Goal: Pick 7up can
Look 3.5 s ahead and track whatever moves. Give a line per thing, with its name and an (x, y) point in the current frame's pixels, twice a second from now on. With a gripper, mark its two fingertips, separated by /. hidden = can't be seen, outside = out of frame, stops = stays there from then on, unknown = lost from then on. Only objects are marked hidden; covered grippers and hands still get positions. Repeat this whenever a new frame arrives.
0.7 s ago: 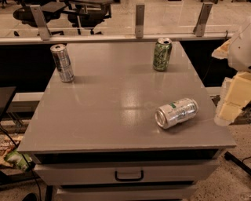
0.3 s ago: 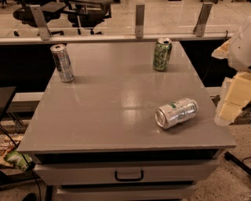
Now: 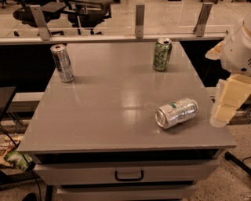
silver 7up can: (177, 113) (177, 113) (177, 113) (177, 113) (177, 113) (176, 112) (174, 106) (167, 84)
robot gripper: (206, 56)/(216, 124) (186, 65)/(200, 131) (172, 75)/(191, 137) (166, 84)/(190, 139) (162, 95)/(183, 133) (163, 100)/(178, 126) (162, 97)/(174, 117) (155, 74)/(168, 96)

